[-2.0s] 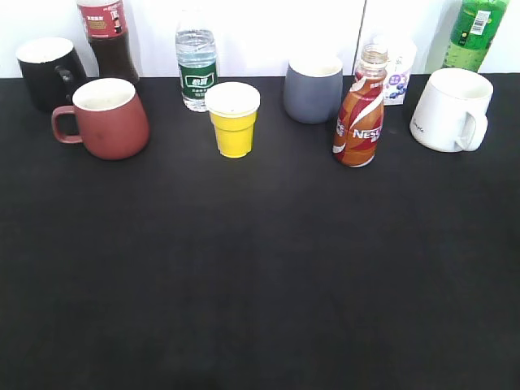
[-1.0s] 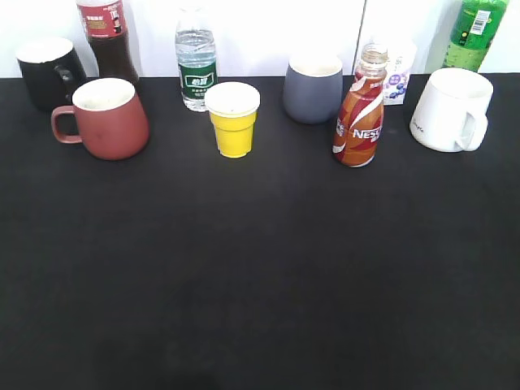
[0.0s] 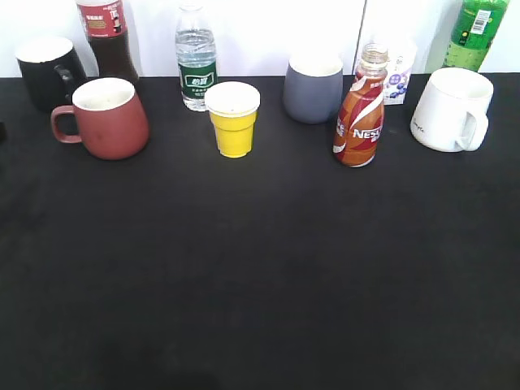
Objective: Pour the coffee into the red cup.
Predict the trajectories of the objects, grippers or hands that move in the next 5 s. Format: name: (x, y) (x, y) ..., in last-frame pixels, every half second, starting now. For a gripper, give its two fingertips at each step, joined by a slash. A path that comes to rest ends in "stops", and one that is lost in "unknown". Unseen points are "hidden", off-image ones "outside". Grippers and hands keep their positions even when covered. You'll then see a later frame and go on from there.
red mug: (106, 119) (106, 119) (106, 119) (110, 118) (102, 127) (103, 151) (128, 164) stops
robot's left gripper: outside (23, 136)/(55, 137) (40, 124)/(69, 124) (71, 113)/(74, 113) (55, 102)/(58, 103) (85, 133)/(88, 135) (91, 134)/(94, 136) stops
robot's right gripper: outside outside outside outside outside outside outside (417, 143)/(462, 130) (364, 154)/(408, 141) (336, 144)/(375, 133) (325, 135)/(356, 127)

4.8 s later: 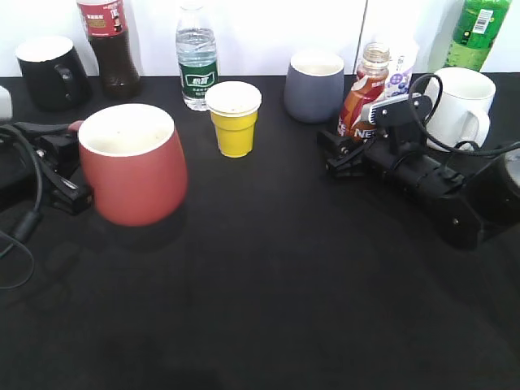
red mug: (128, 164) (129, 165) (131, 166) (134, 166) (136, 167) (138, 171) (139, 174) stops
Nescafe coffee bottle: (363, 110) (371, 92) (336, 80) (267, 72) (198, 65) (199, 69) (200, 67) stops
robot's left gripper: (91, 134)/(94, 136) (91, 134)/(94, 136) (102, 141)/(105, 143) (102, 136)/(106, 138) (104, 127)/(107, 130) (108, 130)/(111, 133) stops
robot's right gripper: (323, 138)/(358, 127) (331, 140)/(362, 129) (290, 129)/(321, 108) (197, 86)/(226, 51) (199, 92)/(212, 43) (214, 80)/(218, 30) (217, 66)/(219, 15) (220, 61)/(221, 10) stops

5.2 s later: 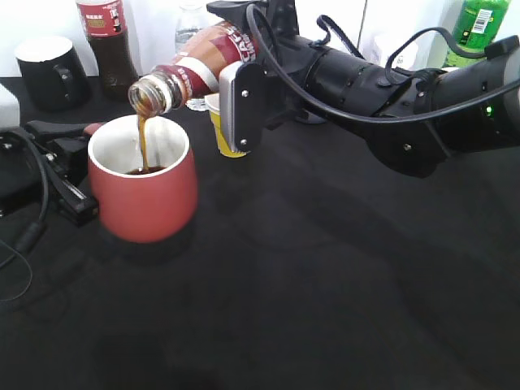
red mug: (138, 178) (138, 178) (138, 179) (137, 179) (137, 179) (137, 180) (137, 178) (136, 174) (121, 160) (82, 125) (97, 112)
Nescafe coffee bottle: (201, 64) (201, 64) (200, 64) (200, 65) (200, 66) (201, 67) (201, 65) (201, 60) (215, 44) (260, 26) (297, 31)
robot's left gripper: (107, 134)/(111, 137) (107, 134)/(111, 137) (107, 134)/(111, 137) (106, 133)/(110, 136) (106, 133)/(110, 136) (106, 133)/(110, 136) (105, 133)/(110, 137) (103, 128)/(108, 132) (98, 123)/(104, 126) (41, 94)/(48, 95) (73, 92)/(80, 93)
robot's right gripper: (221, 59)/(220, 9) (221, 59)/(220, 9) (221, 58)/(220, 8) (222, 58)/(220, 8) (222, 58)/(220, 8) (222, 58)/(219, 8) (222, 57)/(218, 9) (221, 58)/(219, 8) (212, 57)/(232, 9) (219, 50)/(256, 30) (273, 96)/(312, 81)

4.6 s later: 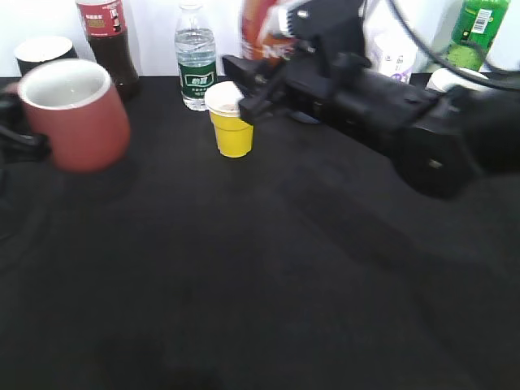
red mug: (71, 115) (107, 112) (129, 110) stops
Nescafe coffee bottle: (272, 20) (307, 35) (339, 43) (369, 44) (399, 45) (372, 77) (360, 106) stops
robot's left gripper: (25, 95)/(32, 96) (84, 92)/(92, 93) (92, 94)/(101, 95) (79, 109)/(96, 111) (34, 119)/(60, 121) (44, 125)/(71, 130) (43, 124)/(70, 129) (43, 142)/(70, 146) (9, 215)/(38, 215) outside outside
robot's right gripper: (231, 62)/(269, 43) (280, 87)/(321, 73) (287, 82)/(329, 68) (291, 78)/(334, 63) (353, 80)/(395, 72) (334, 116)/(369, 110) (329, 131)/(371, 123) (358, 148)/(402, 139) (371, 216)/(414, 205) (443, 227)/(499, 217) outside

